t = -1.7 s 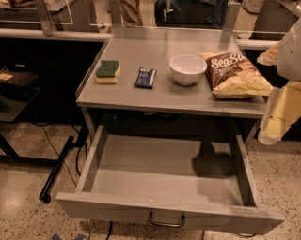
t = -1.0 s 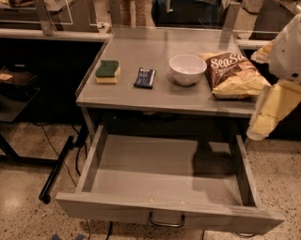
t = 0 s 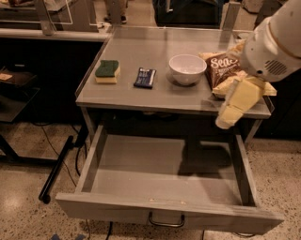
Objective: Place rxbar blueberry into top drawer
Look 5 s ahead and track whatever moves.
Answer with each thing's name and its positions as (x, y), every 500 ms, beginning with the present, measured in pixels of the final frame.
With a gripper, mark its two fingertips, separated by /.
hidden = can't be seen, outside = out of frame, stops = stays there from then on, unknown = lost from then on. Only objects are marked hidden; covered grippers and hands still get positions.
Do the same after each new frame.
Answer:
robot gripper: (222, 125)/(228, 53) (208, 116)/(213, 50) (193, 108)/(198, 47) (183, 104)/(192, 45) (166, 95)/(178, 39) (166, 95)/(178, 39) (159, 92)/(171, 39) (150, 88)/(160, 38) (142, 83)/(151, 36) (139, 83)/(147, 39) (138, 84)/(145, 42)

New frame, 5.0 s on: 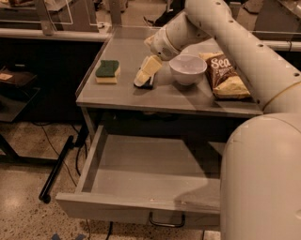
dark blue rxbar snack bar: (145, 78) (145, 78) (145, 78) (145, 78) (145, 78) (145, 78) (145, 79) (145, 79) (144, 79) (139, 75) (136, 72)
white bowl: (188, 69) (188, 69) (188, 69) (189, 69) (188, 68) (188, 68) (189, 68) (191, 68) (196, 69) stops
robot gripper: (138, 84)/(145, 42) (138, 85)/(146, 45) (141, 86)/(149, 48) (143, 88)/(152, 51) (142, 90)/(150, 55) (141, 89)/(147, 58) (140, 88)/(144, 63) (140, 86)/(141, 68) (140, 86)/(140, 70) (134, 81)/(135, 64) (131, 79)/(132, 61)

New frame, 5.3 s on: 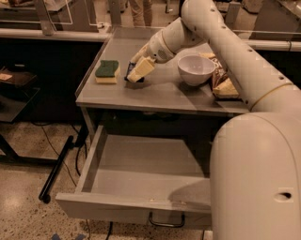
dark blue rxbar snack bar: (136, 73) (136, 78) (136, 82) (137, 89) (139, 97) (148, 115) (158, 135) (156, 138) (154, 142) (153, 143) (157, 148)
robot gripper: (131, 79)/(132, 61) (131, 84)/(132, 66) (132, 90)/(132, 71) (132, 96)/(134, 76) (134, 106)/(140, 83) (141, 125)/(151, 102) (149, 143)/(162, 122) (148, 147)/(161, 127) (147, 150)/(159, 132) (146, 151)/(157, 134) (150, 155)/(161, 138)

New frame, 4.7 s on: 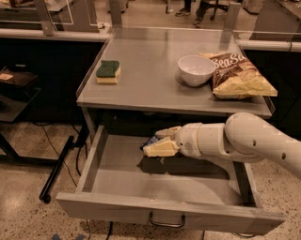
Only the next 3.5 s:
dark blue rxbar snack bar: (153, 143) (159, 150) (160, 155) (158, 159) (157, 163) stops
robot gripper: (146, 151)/(157, 134) (152, 157)/(164, 140) (153, 160)/(165, 144) (151, 163)/(163, 148) (150, 166)/(161, 152) (148, 168)/(159, 154) (148, 168)/(159, 154) (148, 167)/(161, 152)

